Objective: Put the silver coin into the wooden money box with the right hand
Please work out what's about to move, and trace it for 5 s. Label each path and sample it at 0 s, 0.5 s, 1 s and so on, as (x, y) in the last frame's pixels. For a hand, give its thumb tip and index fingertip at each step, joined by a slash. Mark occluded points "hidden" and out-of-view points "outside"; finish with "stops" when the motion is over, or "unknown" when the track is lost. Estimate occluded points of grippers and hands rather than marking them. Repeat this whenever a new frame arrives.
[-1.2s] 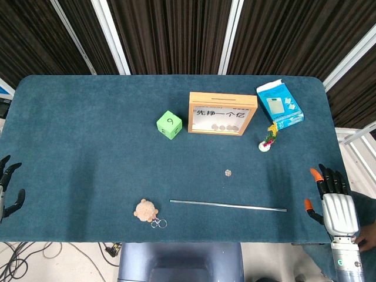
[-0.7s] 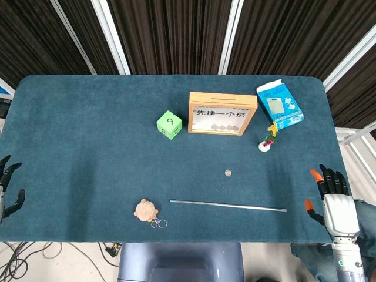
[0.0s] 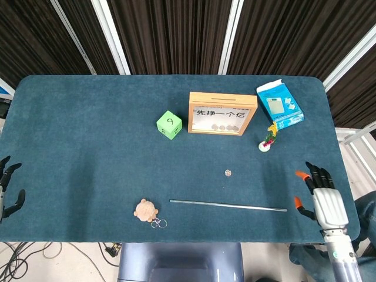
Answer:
right robot hand: (296, 198)/(296, 173) (267, 184)/(265, 162) (251, 176)/(247, 156) (244, 178)/(240, 162) (236, 180)/(231, 164) (232, 181)/(227, 167) (231, 181)/(227, 171) (230, 181)/(226, 172) (228, 178)/(227, 173) (228, 176)/(229, 172) (229, 172)/(229, 169)

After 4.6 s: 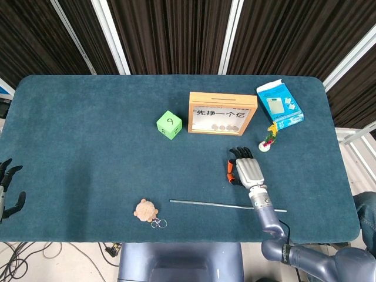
silver coin: (229, 174) (229, 170) (234, 140) (236, 111) (234, 96) (227, 96) (223, 98) (222, 99) (221, 99) (221, 99) (220, 118)
right robot hand: (229, 175)/(229, 172) (229, 171)/(229, 168) (234, 142)/(235, 138) (237, 112)/(237, 108) (235, 97)/(235, 94) (228, 97)/(228, 93) (223, 98)/(224, 95) stops

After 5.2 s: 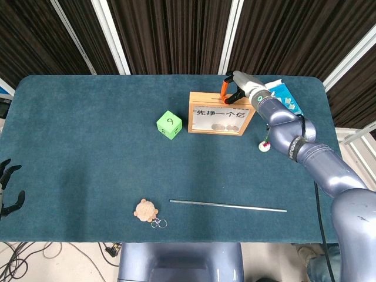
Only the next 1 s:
right robot hand: (223, 99)/(223, 95) (225, 93)/(222, 83) (254, 114)/(251, 95)

